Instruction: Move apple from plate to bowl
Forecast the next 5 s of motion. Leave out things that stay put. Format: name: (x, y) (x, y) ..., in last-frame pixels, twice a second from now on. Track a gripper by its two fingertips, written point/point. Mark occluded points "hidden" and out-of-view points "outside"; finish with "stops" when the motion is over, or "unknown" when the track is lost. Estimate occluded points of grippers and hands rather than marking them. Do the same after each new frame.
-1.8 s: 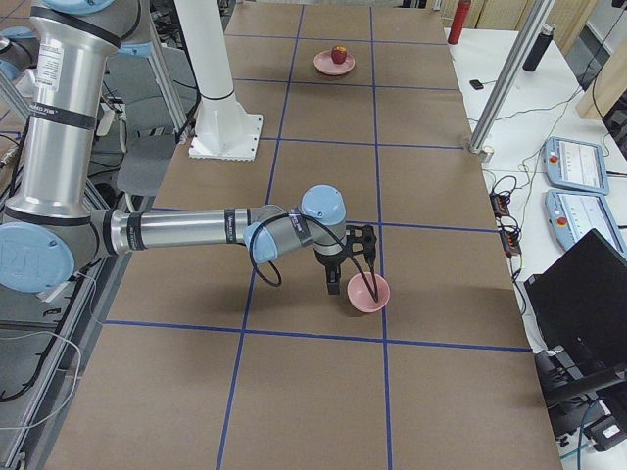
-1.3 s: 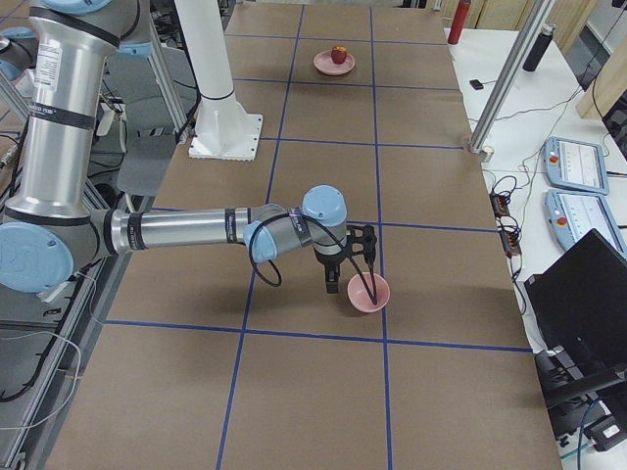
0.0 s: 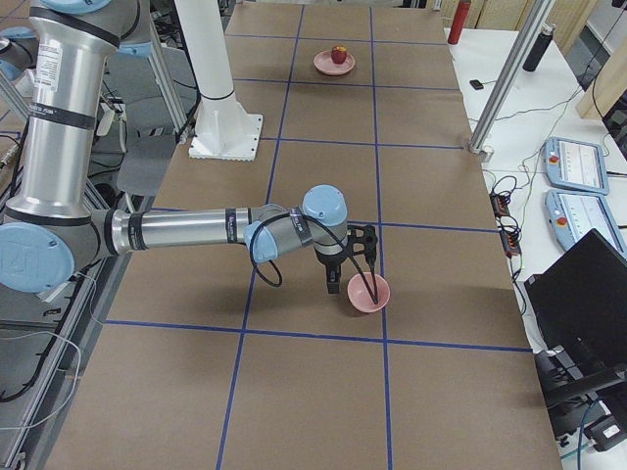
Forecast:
pink bowl: (368, 292) (368, 292) (368, 292) (368, 292) (368, 292) (368, 292) (370, 279) (374, 239) (378, 199) (374, 156) (371, 130)
robot's right gripper: (336, 257)/(336, 288) (336, 263)/(336, 294) (352, 268)/(353, 299) (361, 273)/(363, 302) (366, 280)/(367, 309) (366, 292)/(366, 320) (363, 305)/(363, 314) (373, 289)/(373, 291) (375, 210)/(375, 212) (364, 144)/(364, 145) (364, 139)/(364, 140)

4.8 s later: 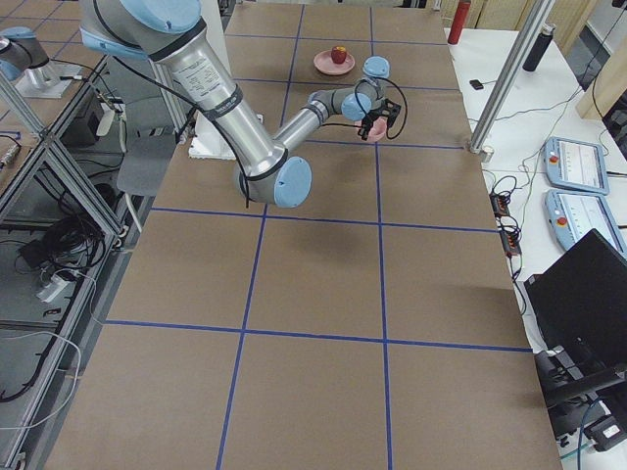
red apple: (339, 55) (339, 55) (339, 55) (339, 55) (339, 55) (339, 55) (339, 55) (338, 55) (337, 57) (349, 76) (361, 95)
robot's left gripper: outside outside outside (342, 6)/(341, 15) (340, 34)/(338, 44) (340, 38)/(337, 49) (342, 43)/(340, 53) (341, 46)/(340, 56) (337, 49)/(335, 56) (345, 50)/(346, 57) (359, 84)/(362, 93)
robot's right gripper: (365, 138)/(364, 139) (364, 140)/(364, 141) (370, 134)/(365, 145) (373, 125)/(364, 144) (351, 170)/(347, 193) (349, 196)/(348, 221) (351, 198)/(350, 224) stops

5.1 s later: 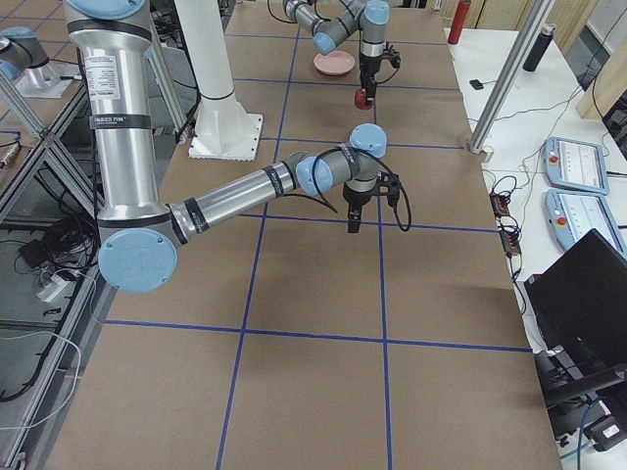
red apple: (363, 99) (366, 118) (367, 133) stops
robot's left gripper: (362, 92)/(366, 102) (366, 120)/(369, 131) (367, 124)/(370, 137) (365, 113)/(367, 126) (346, 58)/(343, 71) (349, 19)/(342, 29) (351, 8)/(344, 17) stops
robot's right gripper: (352, 205)/(351, 230) (357, 215)/(356, 240) (356, 215)/(356, 241) (357, 216)/(356, 241) (361, 222)/(362, 248) (359, 251)/(362, 281) (353, 253)/(356, 283) (350, 243)/(354, 273) (347, 235)/(352, 264) (348, 233)/(355, 261) (348, 230)/(355, 258)

